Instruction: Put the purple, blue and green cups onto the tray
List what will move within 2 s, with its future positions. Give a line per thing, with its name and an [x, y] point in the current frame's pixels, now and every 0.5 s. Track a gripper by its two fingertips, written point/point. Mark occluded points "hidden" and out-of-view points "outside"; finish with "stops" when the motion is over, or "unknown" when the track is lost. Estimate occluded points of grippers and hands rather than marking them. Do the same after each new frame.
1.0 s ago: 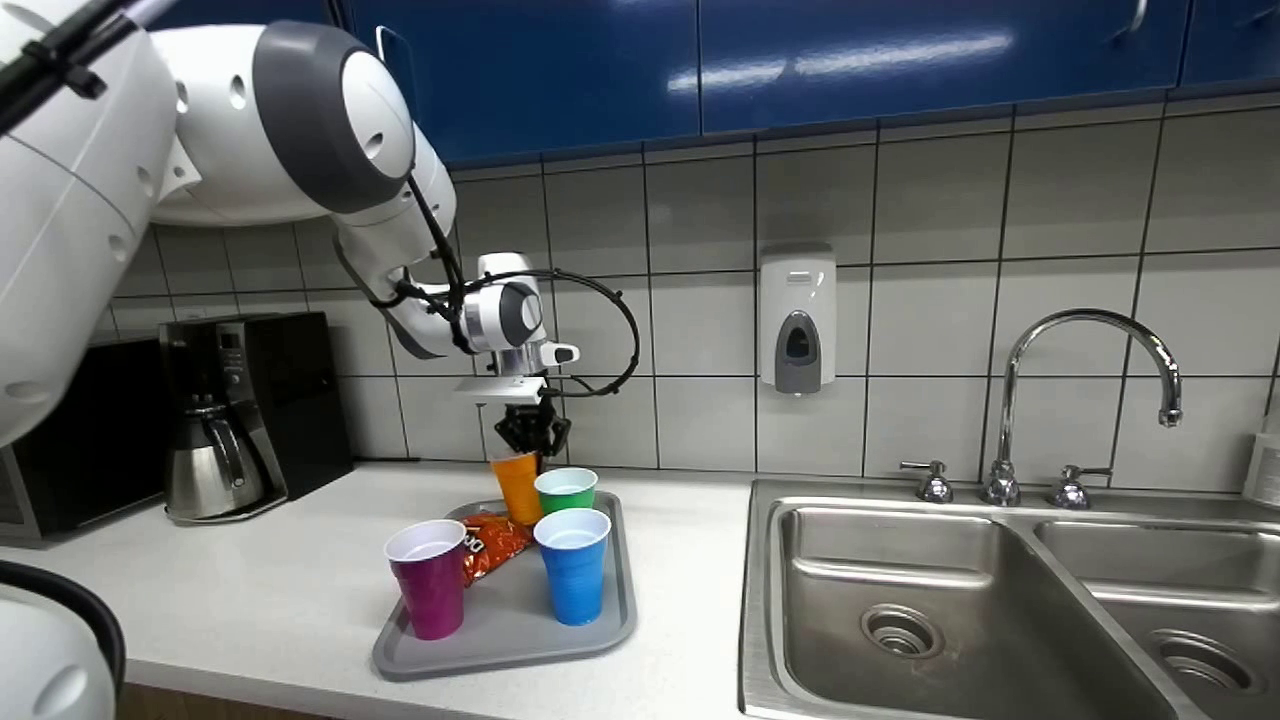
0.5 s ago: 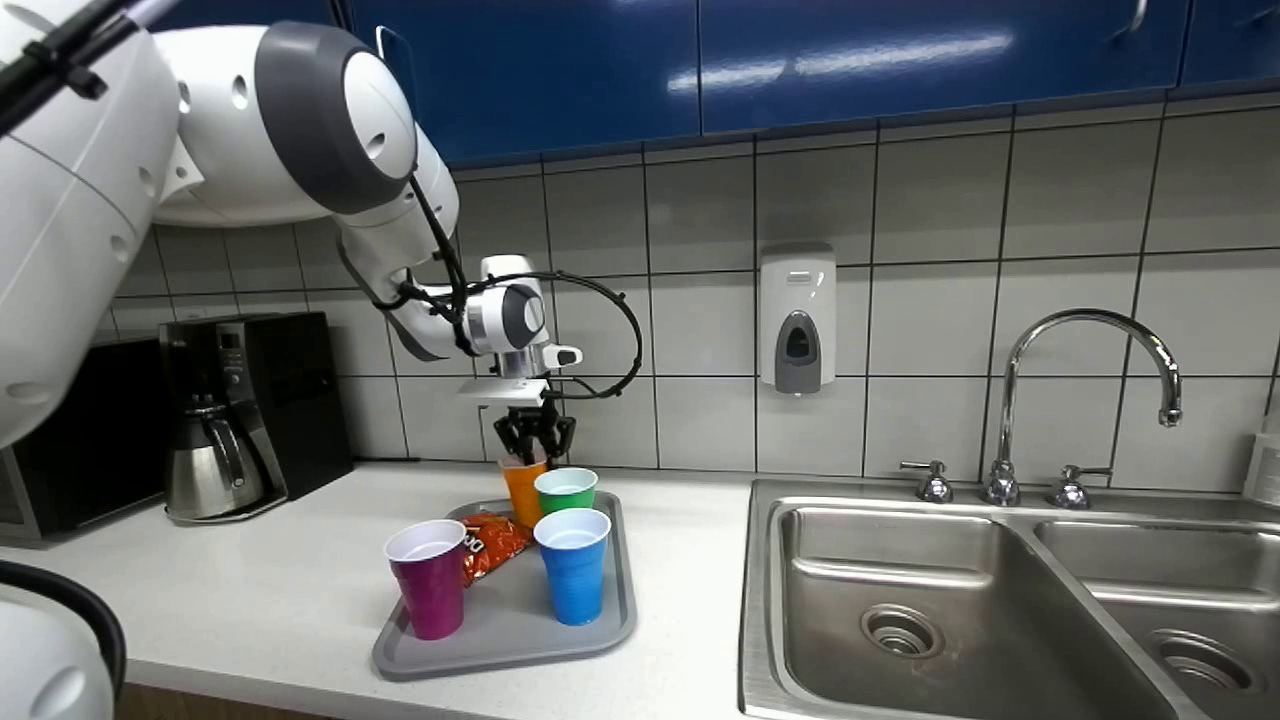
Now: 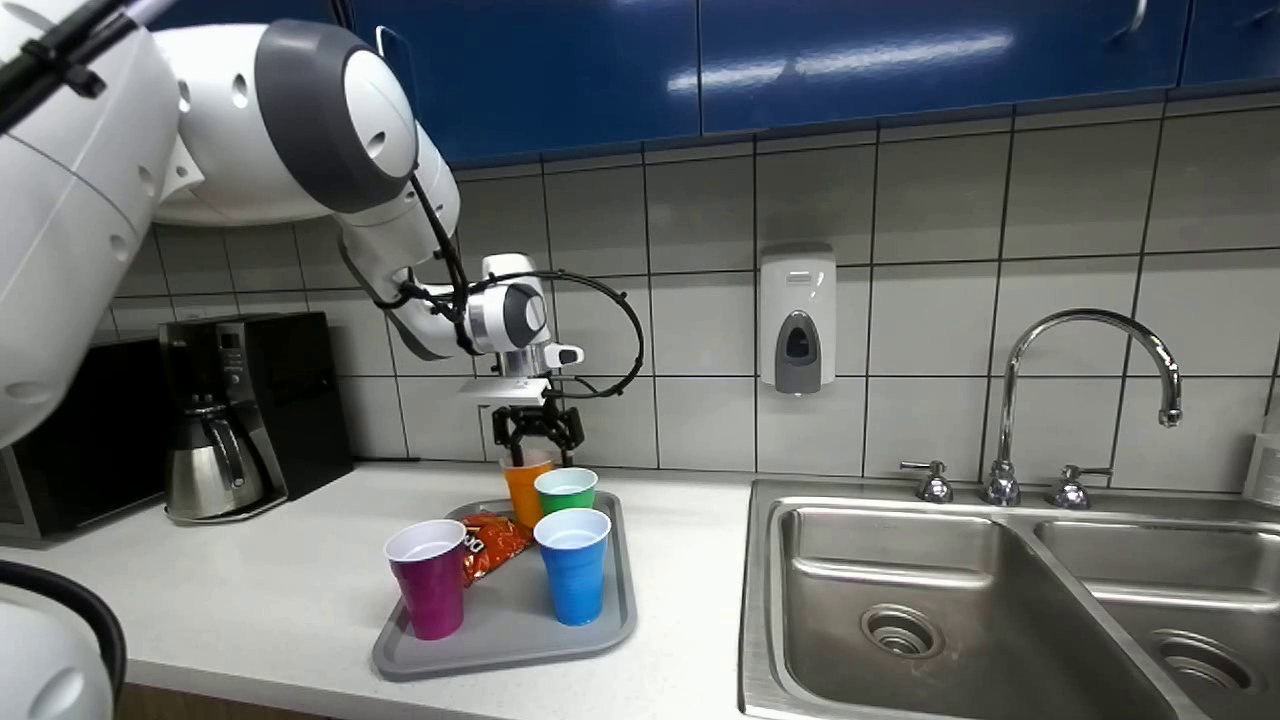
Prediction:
gripper: [568, 470]/[522, 469] [575, 462]/[528, 461] [577, 441]/[529, 440] [574, 433]/[524, 432] [568, 437]/[512, 438]

